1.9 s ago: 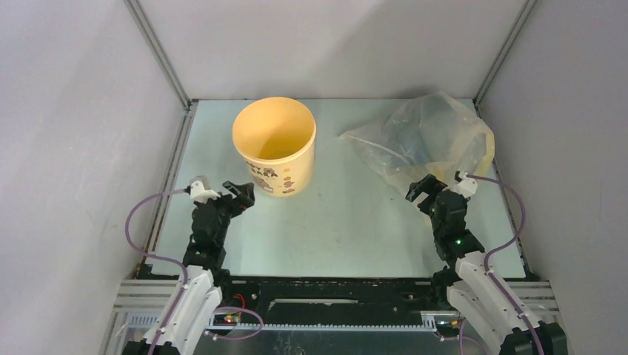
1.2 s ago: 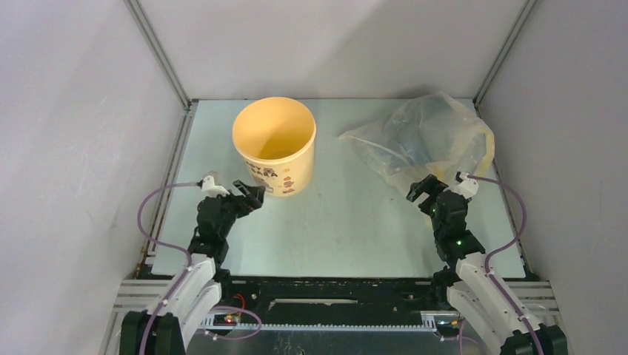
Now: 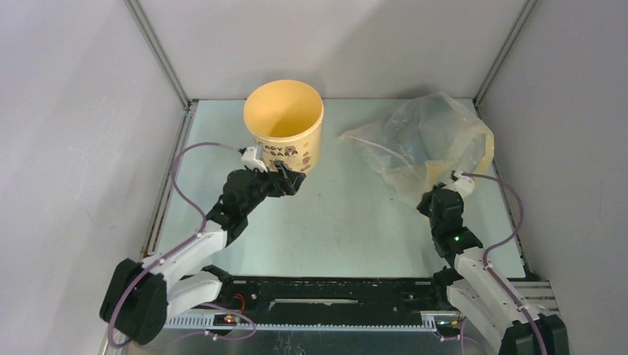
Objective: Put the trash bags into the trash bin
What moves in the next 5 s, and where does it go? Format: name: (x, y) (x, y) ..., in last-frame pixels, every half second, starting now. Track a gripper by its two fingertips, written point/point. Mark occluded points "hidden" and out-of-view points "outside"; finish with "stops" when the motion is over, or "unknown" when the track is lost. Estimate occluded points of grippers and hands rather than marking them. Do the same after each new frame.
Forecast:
translucent yellow-rimmed bag: (428, 147) (408, 156) (408, 163) (408, 163) (409, 161) (410, 159) (409, 162) (406, 168) (404, 171) (402, 168) (400, 168)
blue trash bag: (413, 151) (411, 168) (414, 168) (414, 168) (414, 168) (414, 169) (409, 170) (399, 172) (392, 174) (390, 174) (387, 175)
robot's left gripper: (284, 174)/(304, 174) (304, 196)/(323, 207) (337, 181)/(359, 198) (374, 174)/(379, 178) (381, 172)/(381, 172) (381, 160)/(381, 160) (372, 161)/(372, 161) (363, 176)/(363, 176) stops
robot's right gripper: (425, 194)/(425, 194) (344, 205)/(352, 199) (403, 177)/(428, 179) (421, 182)/(440, 190) (403, 189)/(410, 190) (387, 191)/(387, 191) (369, 190)/(369, 190) (396, 168)/(397, 169) (387, 162)/(399, 167) (384, 157)/(391, 160) (387, 163)/(387, 163)

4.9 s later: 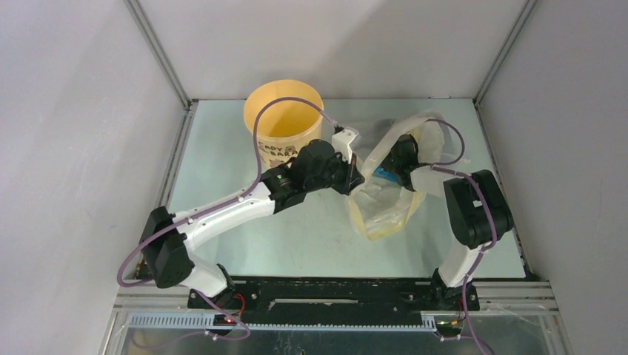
translucent yellow-rimmed bag: (400, 168) (397, 166) (395, 166) (395, 167) (397, 167) (397, 167) (400, 164) (426, 145) (452, 134) (460, 136) (459, 136)
blue trash bag: (389, 175) (374, 181) (379, 178) (383, 184) (343, 216) (312, 260) (313, 270) stops
robot's left gripper: (364, 179)/(364, 179) (345, 164)/(345, 164) (351, 168)/(351, 168) (358, 175)/(372, 180) (302, 180)/(326, 187) (275, 204)/(300, 208) (275, 217)/(300, 221) (278, 219)/(302, 223) (282, 222)/(305, 227) (285, 237)/(308, 241) (299, 243)/(299, 243)
robot's right gripper: (387, 162)/(387, 162) (367, 176)/(367, 176) (390, 161)/(390, 161) (405, 157)/(405, 157) (336, 205)/(336, 205) (322, 191)/(346, 178) (346, 189)/(370, 181) (385, 151)/(405, 150) (425, 139)/(448, 143) (362, 159)/(388, 153) (345, 237)/(359, 228)

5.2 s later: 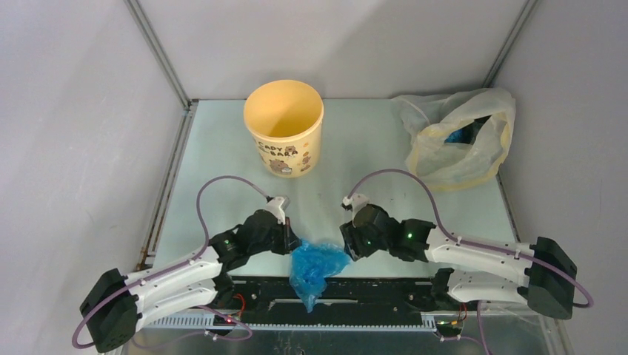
blue trash bag: (315, 270) (317, 269) (317, 265) (340, 245) (345, 240) (345, 240) (353, 228) (349, 226) (350, 230) (353, 236) (356, 240)
robot's left gripper: (301, 242)/(301, 242) (307, 241)/(307, 241) (302, 235)/(302, 235) (274, 227)/(295, 227) (310, 246)/(329, 258) (325, 260)/(333, 268) (293, 246)/(293, 246) (288, 228)/(288, 228) (324, 237)/(324, 237) (353, 281)/(353, 281) (366, 283)/(366, 283)
robot's right gripper: (346, 249)/(358, 241) (333, 248)/(344, 242) (340, 246)/(340, 246) (374, 220)/(374, 220) (376, 221)/(376, 221) (375, 222)/(375, 222) (407, 205)/(407, 205) (403, 205)/(409, 206) (364, 222)/(381, 218) (368, 223)/(389, 224) (387, 234)/(401, 238)

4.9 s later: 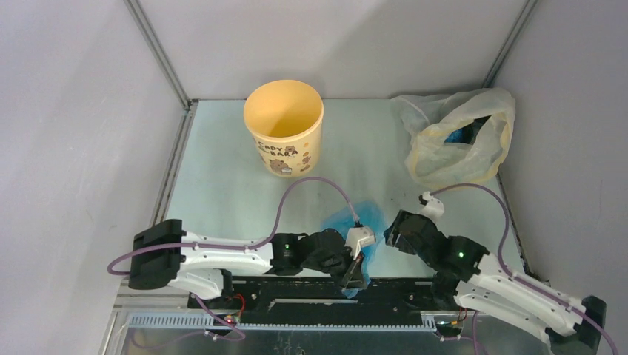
blue trash bag: (355, 241) (348, 236) (324, 230) (314, 227) (319, 227) (323, 227) (333, 221) (343, 212) (344, 207) (342, 209) (347, 207)
robot's left gripper: (367, 285)/(367, 285) (350, 247)/(350, 247) (318, 219)/(318, 219) (317, 215)/(317, 215) (318, 210)/(318, 210) (292, 190)/(292, 190) (245, 190)/(276, 190) (266, 200)/(289, 204) (303, 217)/(325, 227) (316, 208)/(341, 215) (274, 211)/(290, 210)
robot's right gripper: (386, 232)/(402, 237) (378, 234)/(387, 235) (358, 242)/(370, 233) (339, 249)/(352, 227) (327, 249)/(341, 224) (341, 233)/(341, 233) (363, 230)/(363, 230) (365, 222)/(365, 222) (363, 220)/(363, 220) (360, 222)/(360, 222) (382, 216)/(382, 216)

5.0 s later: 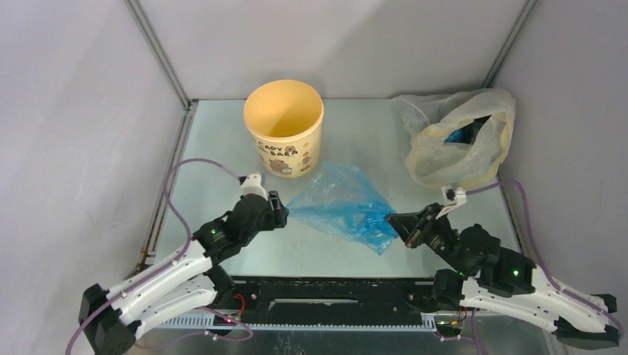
blue trash bag: (347, 207) (366, 207) (379, 201) (369, 201) (364, 199) (365, 197) (371, 200) (386, 213) (339, 227) (320, 231) (320, 229)
robot's left gripper: (271, 211)/(287, 210) (252, 214)/(271, 210) (279, 211)/(299, 212) (326, 227)/(335, 230) (349, 216)/(360, 234) (363, 228)/(369, 241) (355, 249)/(355, 249) (336, 239)/(336, 239) (304, 203)/(304, 203) (295, 205)/(295, 205) (291, 202)/(291, 202)
robot's right gripper: (386, 215)/(386, 215) (401, 214)/(401, 214) (408, 208)/(408, 208) (388, 200)/(388, 200) (385, 200)/(385, 200) (383, 200)/(383, 200) (404, 190)/(404, 190) (446, 191)/(446, 199) (394, 207)/(419, 201) (352, 233)/(368, 218) (338, 227)/(344, 222)

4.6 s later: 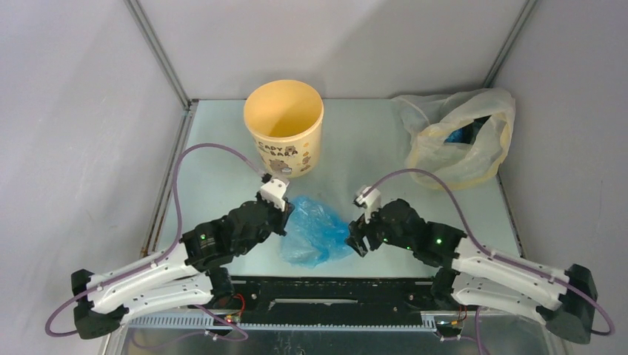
blue trash bag: (315, 232) (322, 228) (328, 225) (331, 225) (331, 225) (331, 225) (331, 224) (330, 219) (323, 214) (303, 209) (294, 207)
robot's left gripper: (293, 205)/(293, 205) (287, 200)/(287, 200) (257, 198)/(270, 198) (261, 211)/(283, 207) (280, 216)/(297, 213) (278, 209)/(292, 206) (284, 198)/(291, 197) (287, 189)/(287, 189) (286, 178)/(286, 178) (271, 172)/(271, 172) (269, 162)/(269, 162)
robot's right gripper: (345, 239)/(359, 224) (343, 223)/(343, 223) (375, 208)/(375, 208) (377, 214)/(377, 214) (378, 214)/(378, 214) (375, 217)/(388, 214) (339, 236)/(351, 228) (310, 227)/(322, 219) (318, 230)/(319, 229) (330, 222)/(330, 222) (353, 211)/(372, 203)

